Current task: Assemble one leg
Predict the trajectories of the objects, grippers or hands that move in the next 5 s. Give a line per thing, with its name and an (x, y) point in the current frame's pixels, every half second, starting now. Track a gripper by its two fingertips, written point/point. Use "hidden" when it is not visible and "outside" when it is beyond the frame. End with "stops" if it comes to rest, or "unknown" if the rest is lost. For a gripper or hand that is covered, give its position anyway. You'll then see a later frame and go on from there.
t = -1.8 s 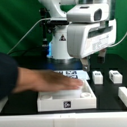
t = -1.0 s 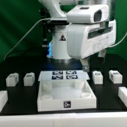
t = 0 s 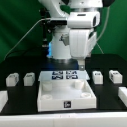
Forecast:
white square tabletop: (66, 95) (66, 95) (66, 95) (66, 95) (67, 96) (67, 96) (74, 98) (89, 103) (99, 104) (100, 104) (100, 104)
gripper: (81, 70)/(84, 63) (76, 71)/(72, 64) (64, 82)/(61, 75) (63, 90)/(61, 82) (62, 87)/(61, 84) (61, 86)/(61, 85) (65, 86)/(65, 86) (83, 92)/(83, 92) (92, 93)/(91, 92) (92, 93)/(91, 91) (93, 96)/(90, 89)

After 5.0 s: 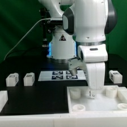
gripper: (93, 96)/(90, 89) (93, 97)/(89, 88) (93, 91)/(92, 84) (107, 80)/(116, 75) (107, 80)/(126, 77) (115, 75)/outside (109, 74)/(126, 72) (110, 74)/(126, 73) (108, 77)/(124, 76) (112, 77)/(120, 76) (113, 77)/(120, 76)

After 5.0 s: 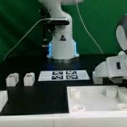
white table leg with tags: (115, 77) (116, 73) (116, 63) (116, 56) (115, 57) (122, 61) (125, 66) (125, 76) (125, 83) (125, 88) (125, 91)
gripper: (113, 77)/(120, 76) (113, 74)/(120, 74) (116, 59)/(124, 58) (108, 53)/(117, 52) (109, 52)/(118, 51) (115, 55)/(126, 53) (120, 58)/outside (120, 70)/outside (117, 77)/outside (119, 83)/outside (117, 89)/outside

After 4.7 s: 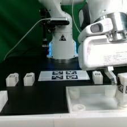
white table leg with tags: (125, 90) (125, 92) (125, 94) stops
gripper: (118, 85)/outside (118, 89)/outside (114, 89)/outside (111, 90)/outside (111, 90)/outside (113, 81)/outside (116, 86)/outside (114, 93)/outside (119, 92)/outside (119, 92)/outside (120, 92)/outside

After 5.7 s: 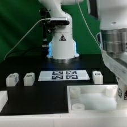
gripper: (125, 91)/outside outside (118, 89)/outside (114, 92)/outside (117, 93)/outside (121, 92)/outside (122, 92)/(126, 97) (122, 91)/outside (118, 93)/outside (120, 95)/outside (119, 94)/outside

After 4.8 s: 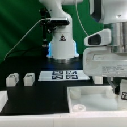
gripper: (120, 94)/outside (118, 94)/outside (123, 95)/(125, 99) (119, 93)/outside (116, 95)/outside (120, 96)/outside (123, 96)/outside (126, 96)/outside (116, 95)/outside (113, 97)/outside (116, 97)/outside

